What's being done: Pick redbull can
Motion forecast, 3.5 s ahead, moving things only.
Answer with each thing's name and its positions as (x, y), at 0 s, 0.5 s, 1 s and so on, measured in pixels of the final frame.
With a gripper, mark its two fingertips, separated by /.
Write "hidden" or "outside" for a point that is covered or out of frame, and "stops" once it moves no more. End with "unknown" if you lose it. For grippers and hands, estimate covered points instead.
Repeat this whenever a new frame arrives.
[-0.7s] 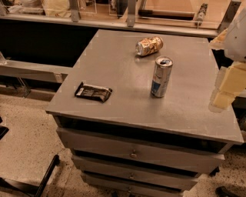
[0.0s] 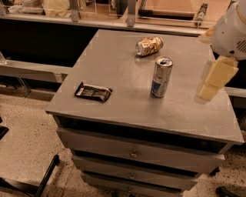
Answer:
robot gripper: (200, 101)/(199, 39) (182, 92)/(184, 37) (164, 84)/(169, 35) (165, 86)/(171, 38) (163, 82)/(168, 47) (160, 75)/(163, 57) (160, 72)/(161, 58) (160, 72)/(161, 57)

